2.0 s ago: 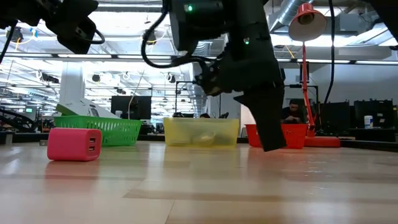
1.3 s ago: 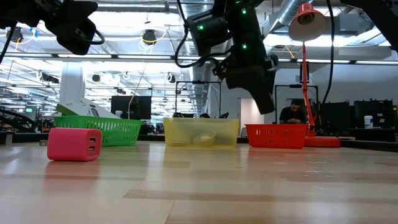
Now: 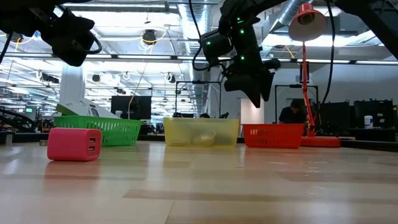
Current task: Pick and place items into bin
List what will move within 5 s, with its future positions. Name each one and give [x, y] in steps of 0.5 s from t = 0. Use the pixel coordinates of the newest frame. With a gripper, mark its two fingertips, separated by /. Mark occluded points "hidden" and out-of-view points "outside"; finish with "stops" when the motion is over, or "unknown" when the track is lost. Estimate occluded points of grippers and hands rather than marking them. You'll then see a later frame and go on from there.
pink USB charger: [75, 144] [75, 144] [75, 144] [75, 144] [75, 144] [75, 144] [75, 144] [75, 144] [75, 144] [75, 144] [82, 139]
robot's left gripper: [92, 23]/outside [92, 26]/[71, 2] [99, 34]/[85, 10] [119, 42]/[111, 24] [96, 58]/[79, 51] [102, 90]/[84, 86] [107, 90]/[84, 84] [95, 115]/[66, 113] [95, 125]/[65, 126] [92, 133]/[62, 135] [88, 150]/[55, 153]
robot's right gripper: [259, 107]/[266, 101] [260, 99]/[261, 93] [270, 63]/[266, 61] [286, 1]/[284, 4] [303, 21]/[301, 24] [300, 32]/[299, 34] [300, 32]/[299, 33] [300, 31]/[298, 33] stops

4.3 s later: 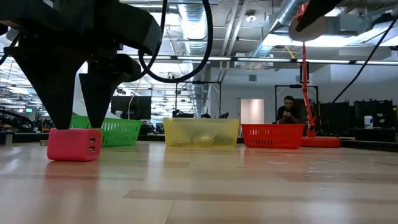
pink USB charger: [75, 144] [75, 144] [94, 131] [114, 118] [137, 105] [173, 89] [207, 71] [228, 34] [242, 4] hidden hidden
robot's left gripper: [94, 127]/[64, 129] [86, 150]/[53, 153] [87, 150]/[56, 152] [84, 148]/[65, 148] [152, 105]/[143, 106] [196, 82]/[193, 83] [206, 76]/[205, 76] [233, 38]/[234, 36] outside outside outside
robot's right gripper: [299, 30]/[297, 32] [298, 30]/[297, 32] [297, 29]/[296, 31] [297, 29]/[296, 31] [298, 30]/[297, 32] [308, 35]/[305, 37] [304, 29]/[303, 33] outside/[297, 2] [292, 0]/[297, 2] [285, 19]/[294, 17] outside

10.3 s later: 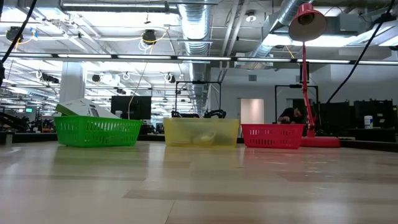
pink USB charger: hidden hidden hidden hidden hidden hidden hidden hidden [234, 6] [246, 39] [260, 71]
robot's right gripper: outside outside outside outside outside outside outside outside outside [243, 43]/[242, 35] [258, 70]/[256, 65]

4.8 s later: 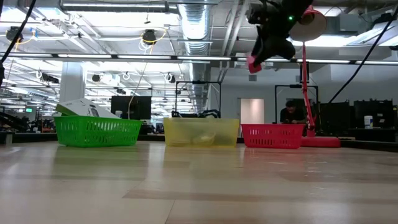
pink USB charger: [254, 64] [269, 81] hidden hidden hidden hidden hidden hidden hidden hidden hidden
robot's left gripper: outside outside outside outside outside outside outside outside [101, 2]/outside [101, 27]/[100, 13] [105, 34]/[103, 21]
robot's right gripper: [253, 63]/[251, 56] [267, 80]/[264, 76] [280, 95]/[277, 94] [282, 105]/[279, 103] [282, 107]/[279, 104] [280, 105]/[279, 104] [263, 56]/[256, 66] [284, 9]/[273, 22] outside outside outside

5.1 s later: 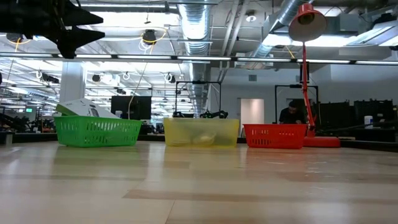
robot's left gripper: [105, 35]/[103, 22] [105, 36]/[103, 23] [104, 51]/[102, 41] [104, 49]/[103, 38] [91, 84]/[91, 74] [91, 84]/[91, 76] [97, 33]/[84, 20] [79, 8]/outside [86, 37]/[62, 22] [89, 41]/[67, 24] [89, 41]/[68, 25]
robot's right gripper: outside outside/[331, 9] [316, 37]/[306, 51] [312, 52]/[304, 67] stops

